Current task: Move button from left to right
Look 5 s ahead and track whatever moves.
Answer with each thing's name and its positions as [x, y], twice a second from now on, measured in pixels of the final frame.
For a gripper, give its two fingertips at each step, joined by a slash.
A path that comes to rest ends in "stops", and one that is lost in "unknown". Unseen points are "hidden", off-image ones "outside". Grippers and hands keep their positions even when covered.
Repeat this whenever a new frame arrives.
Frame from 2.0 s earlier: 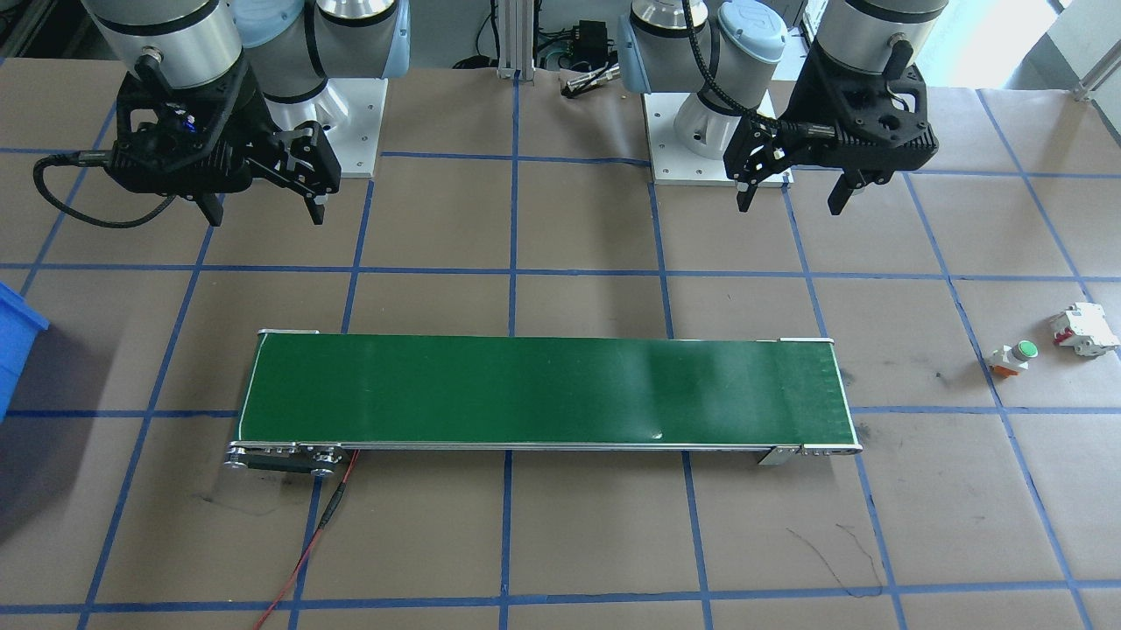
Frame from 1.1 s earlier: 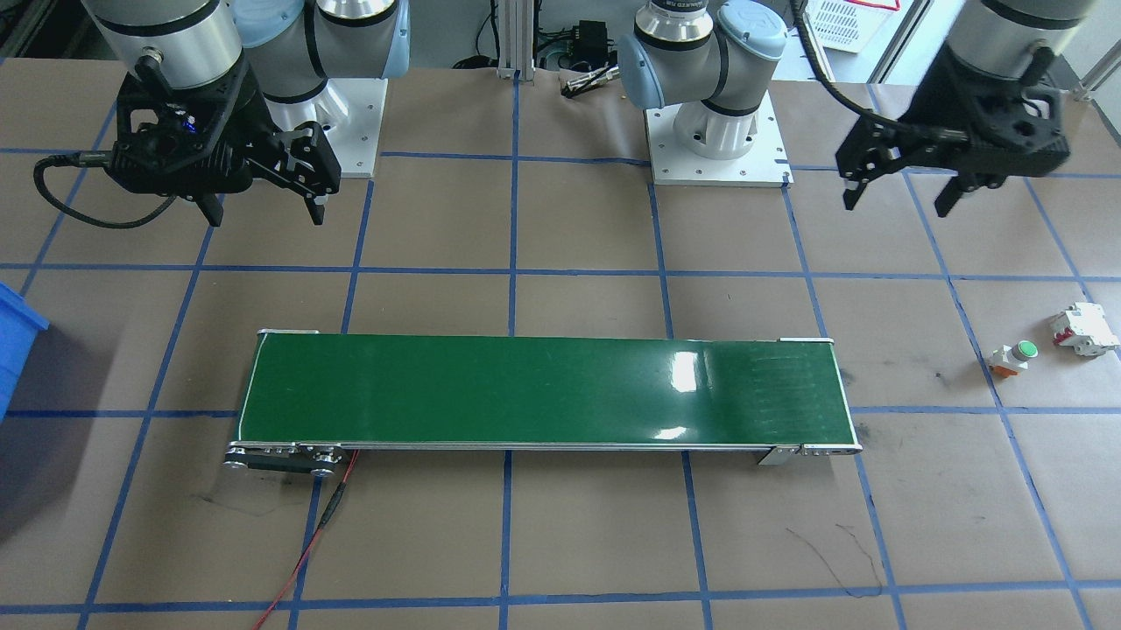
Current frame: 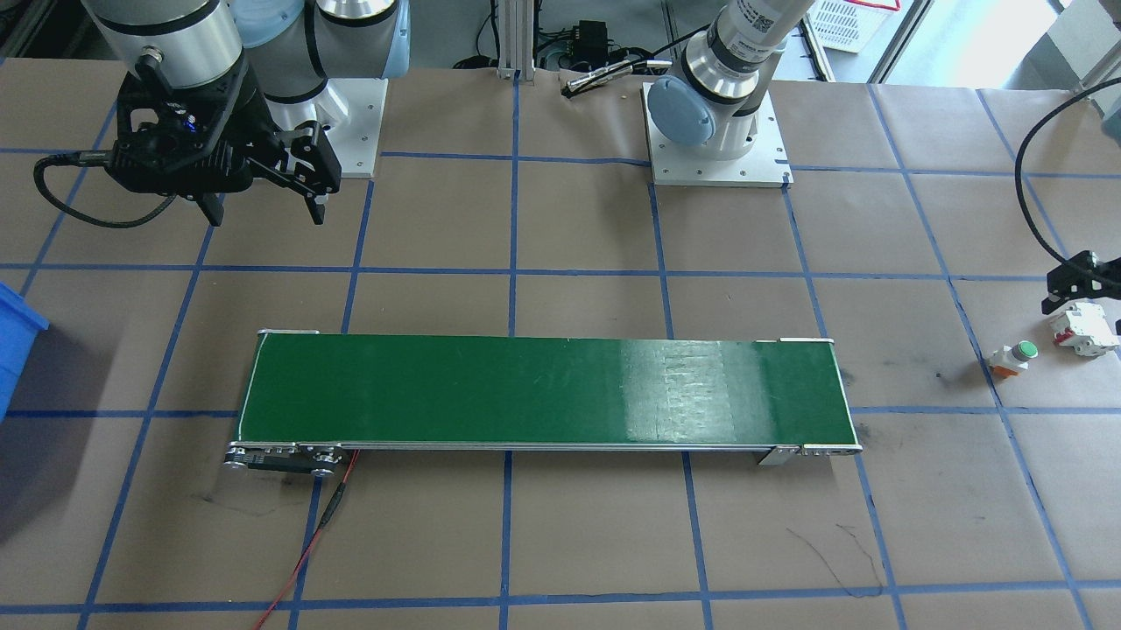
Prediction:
green-capped push button: [1011, 360] [1011, 360] [1011, 360] [1011, 360] [1011, 360] [1011, 360] [1009, 351] [1006, 336] [977, 337] [912, 361] [848, 385]
left gripper: [215, 224]/[319, 222] [213, 224]/[316, 221] [211, 224]/[314, 220] [209, 225]/[312, 219] [213, 232]/[316, 226] [217, 239]/[319, 234] [219, 244]/[321, 238] [220, 248]/[322, 241] [222, 252]/[323, 245] [224, 256]/[324, 250] [225, 260]/[325, 254]
right gripper: [1046, 311]/[1119, 322] [1033, 325]/[1104, 340] [1019, 338]/[1086, 358] [1007, 350]/[1069, 375] [1000, 355]/[1053, 375] [994, 360]/[1036, 376] [988, 352]/[1027, 365] [984, 336]/[1023, 348] [955, 338]/[995, 348] [894, 362]/[932, 371] [833, 387]/[869, 394]

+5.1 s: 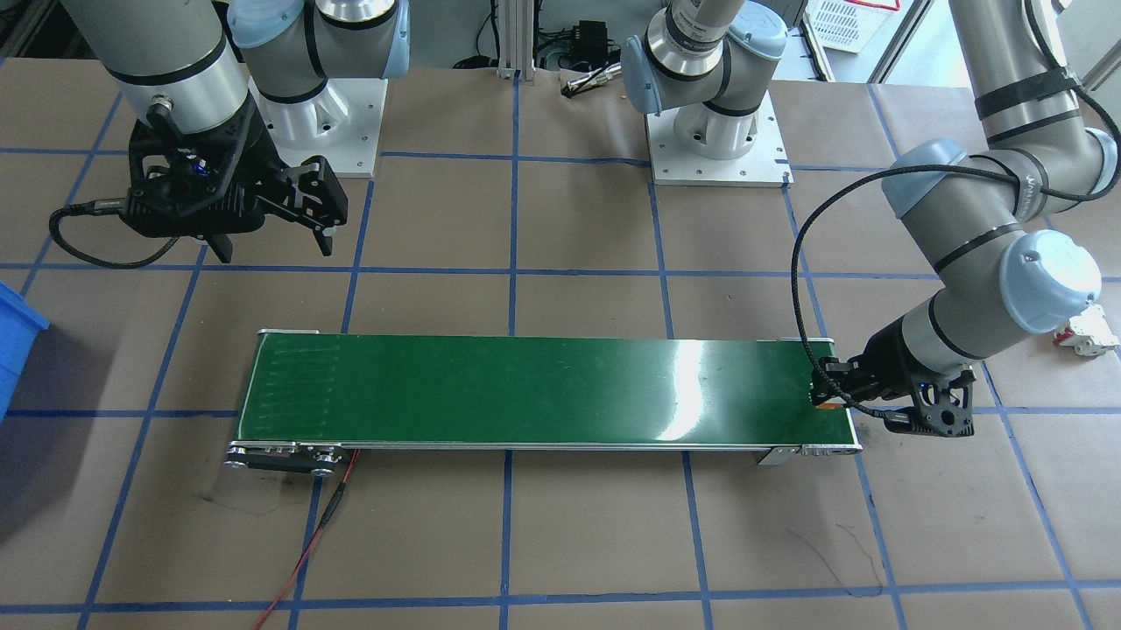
green-capped push button: [830, 392] [804, 391] [765, 389] [723, 389] [681, 389] [639, 388] [598, 387] [555, 386] [511, 386] [466, 385] [423, 385]
left gripper: [226, 261]/[326, 256] [230, 266]/[330, 260] [247, 302]/[343, 296] [269, 338]/[361, 333] [293, 355]/[383, 350] [304, 362]/[394, 356] [306, 362]/[396, 355] [311, 366]/[399, 359] [315, 370]/[403, 364] [320, 374]/[406, 369] [339, 380]/[400, 375]
right gripper: [816, 394]/[851, 401] [802, 388]/[838, 395] [761, 332]/[825, 335] [733, 278]/[822, 277] [754, 259]/[839, 258] [762, 253]/[846, 252] stops

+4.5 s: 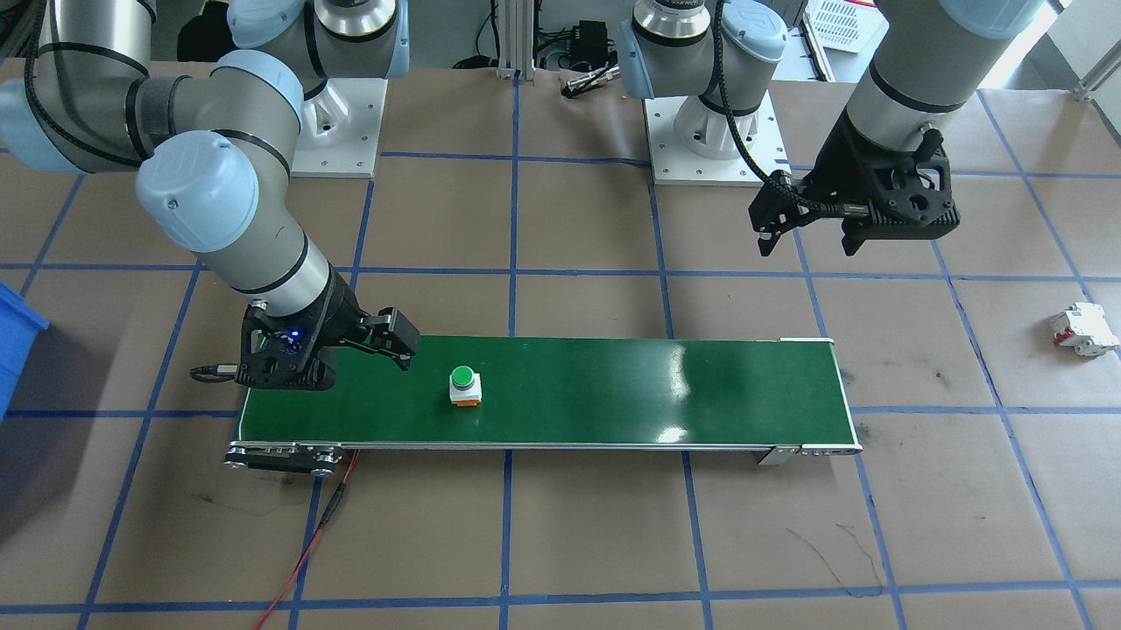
green-capped push button: [464, 385] [420, 385] [376, 385] [312, 386] [248, 386] hidden hidden hidden hidden hidden hidden
left gripper: [320, 374]/[406, 369] [340, 380]/[400, 376] [356, 385]/[391, 382] [293, 386]/[331, 383] [230, 388]/[271, 384] outside outside outside outside outside outside

